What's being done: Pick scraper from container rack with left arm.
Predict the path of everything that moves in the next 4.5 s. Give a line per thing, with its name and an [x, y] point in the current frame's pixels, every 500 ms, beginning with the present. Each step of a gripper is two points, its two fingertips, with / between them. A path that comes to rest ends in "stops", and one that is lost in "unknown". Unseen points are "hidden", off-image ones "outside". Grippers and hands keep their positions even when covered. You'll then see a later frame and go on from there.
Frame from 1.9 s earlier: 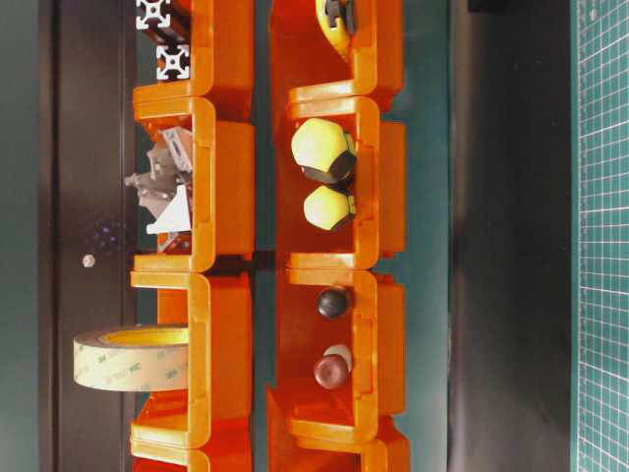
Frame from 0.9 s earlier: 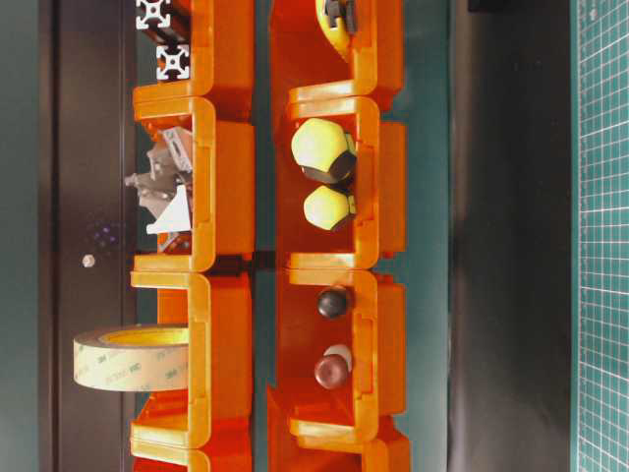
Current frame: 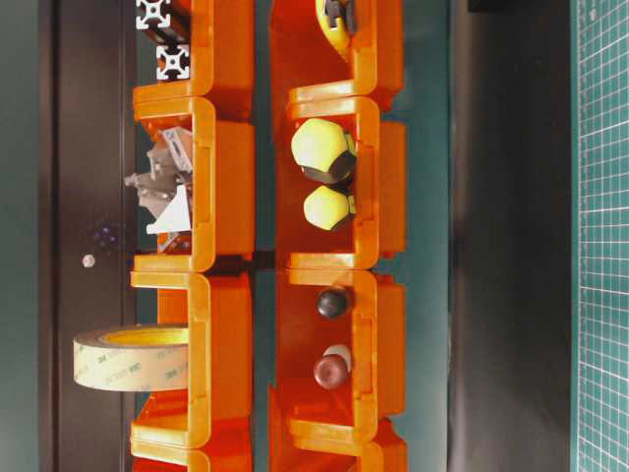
wooden-handled metal scraper: hidden hidden hidden [208, 326] [298, 274] [388, 223] [472, 198] [513, 211] [564, 190] [617, 167]
black two-finger gripper: outside outside outside outside outside outside [335, 212]/[411, 252] [306, 211]/[434, 279] [244, 242]/[359, 303] [191, 264]/[298, 318]

